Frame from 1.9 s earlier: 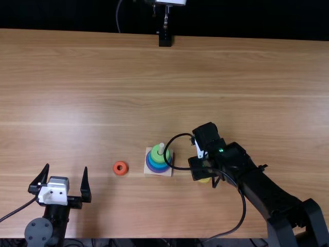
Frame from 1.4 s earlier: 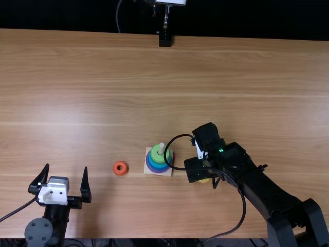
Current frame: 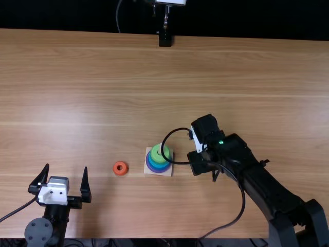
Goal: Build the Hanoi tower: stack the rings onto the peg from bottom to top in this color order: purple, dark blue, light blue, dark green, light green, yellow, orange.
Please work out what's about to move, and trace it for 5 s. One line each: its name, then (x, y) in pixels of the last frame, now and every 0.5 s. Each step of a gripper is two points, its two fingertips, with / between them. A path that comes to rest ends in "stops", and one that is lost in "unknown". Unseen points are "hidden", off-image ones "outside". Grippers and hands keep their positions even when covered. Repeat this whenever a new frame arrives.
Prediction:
robot's right gripper: (192, 164)/(206, 159) (196, 157)/(212, 151) (181, 135)/(197, 126) (160, 142)/(175, 131) (154, 144)/(169, 133) (151, 146)/(166, 135) (150, 147)/(165, 135) (150, 152)/(169, 138) (124, 122)/(150, 103) (174, 81)/(207, 70) (241, 133)/(280, 130)

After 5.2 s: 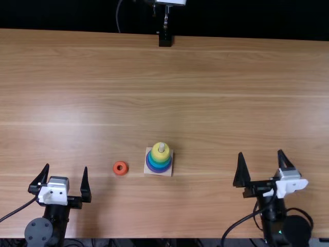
robot's left gripper: (51, 164)/(86, 167) (51, 164)/(86, 167) (51, 164)/(86, 167) (51, 164)/(86, 167) (49, 161)/(85, 165) (32, 145)/(75, 149) (28, 139)/(73, 145) (38, 131)/(81, 142) (70, 125)/(105, 141) (91, 136)/(122, 149) (102, 145)/(130, 158)
robot's right gripper: (241, 152)/(278, 149) (240, 165)/(274, 166) stops

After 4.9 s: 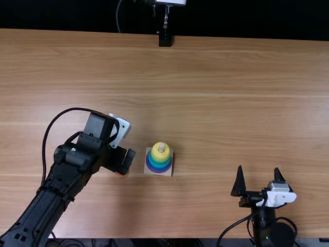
robot's left gripper: (102, 144)/(130, 157) (104, 150)/(131, 163) (105, 154)/(132, 167) (102, 163)/(129, 176) (102, 165)/(128, 177) (102, 164)/(128, 177) (106, 166)/(119, 172) (105, 166)/(121, 173) (103, 160)/(126, 171) (105, 161)/(123, 170) (109, 157)/(122, 163)

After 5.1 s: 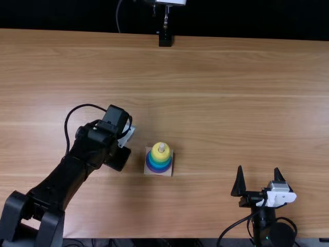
robot's left gripper: (109, 156)/(121, 162) (109, 147)/(124, 154) (136, 140)/(152, 147) (151, 139)/(166, 146) (155, 139)/(170, 145) (155, 139)/(170, 146) (154, 140)/(169, 146) (155, 143)/(171, 149) (148, 149)/(172, 159) (147, 111)/(179, 120) (57, 102)/(97, 101)

